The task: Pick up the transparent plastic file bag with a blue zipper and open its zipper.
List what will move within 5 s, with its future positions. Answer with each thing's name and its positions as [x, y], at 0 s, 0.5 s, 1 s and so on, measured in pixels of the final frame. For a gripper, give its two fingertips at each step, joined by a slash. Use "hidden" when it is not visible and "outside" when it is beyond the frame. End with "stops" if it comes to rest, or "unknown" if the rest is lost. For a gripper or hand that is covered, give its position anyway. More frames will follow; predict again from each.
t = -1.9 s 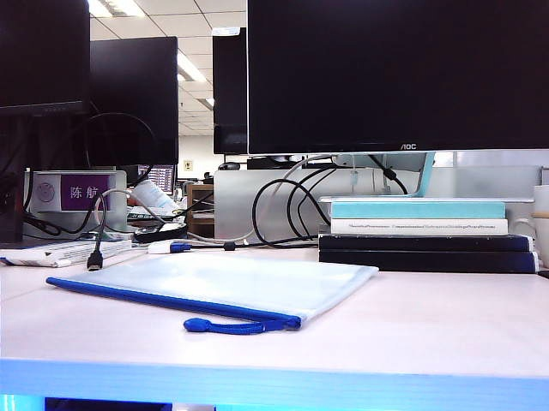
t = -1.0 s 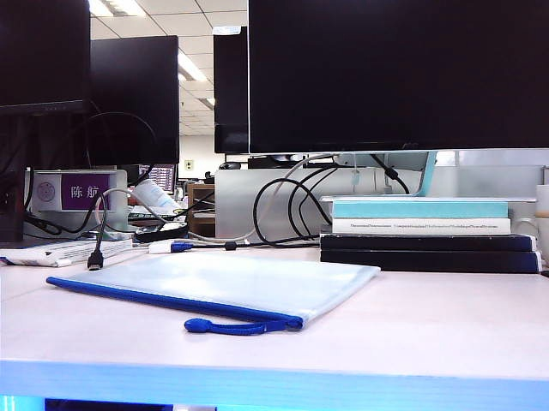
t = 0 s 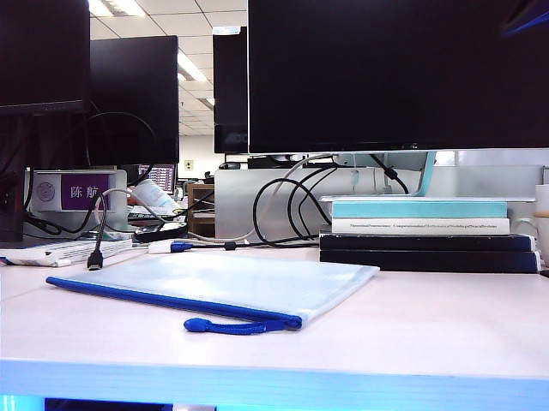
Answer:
transparent file bag with blue zipper: [225, 283] [225, 283] [225, 283] [225, 283] [225, 283] [215, 284] [203, 274] [217, 238] [203, 209] [178, 193] [177, 184]
robot's left gripper: outside [49, 49]/[51, 48] [142, 121]/[146, 121] [180, 173]/[195, 175] [196, 185]/[218, 186] [196, 185]/[218, 186] [196, 185]/[218, 186] [187, 136]/[231, 123] [247, 119]/[308, 74] [183, 165]/[256, 154] [191, 173]/[262, 161]
robot's right gripper: [504, 24]/[506, 25] [443, 88]/[445, 90] [409, 177]/[411, 178] [393, 245]/[403, 254] [365, 247]/[382, 261] [366, 265]/[383, 278] [342, 273]/[344, 274] [310, 175]/[311, 177] [278, 87]/[279, 89] [253, 50]/[254, 52] [251, 32]/[251, 35]

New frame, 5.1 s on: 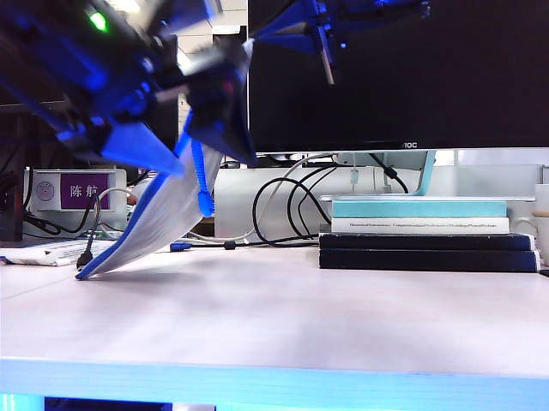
transparent file bag with blue zipper: [177, 183] [177, 178] [199, 181] [182, 193] [202, 158] [207, 160] [219, 153] [217, 148] [223, 138] [270, 117] [272, 107]
robot's left gripper: [193, 175]/[264, 164] [226, 206]/[230, 206] [193, 156]/[197, 156] [132, 64]/[135, 63] outside outside outside outside [158, 34]/[161, 33] [147, 119]/[149, 119] [58, 154]/[60, 155]
robot's right gripper: [249, 31]/[250, 33] [248, 23]/[249, 26] [288, 49]/[288, 51] [312, 49]/[328, 90] [298, 33]/[301, 81] outside/[230, 43] outside/[180, 43] [177, 27]/[177, 29] outside outside outside

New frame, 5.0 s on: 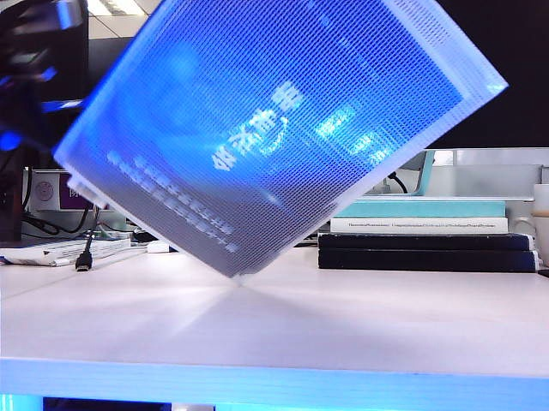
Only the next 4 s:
transparent file bag with blue zipper: [271, 107] [315, 129] [376, 203] [413, 305] stops
robot's left gripper: [60, 153]/[63, 153] [28, 168]/[69, 172] [79, 134]/[122, 110] [70, 91]/[113, 63] outside outside outside outside outside
robot's right gripper: outside outside [383, 93]/[383, 94] [461, 16]/[505, 41] outside outside outside outside outside

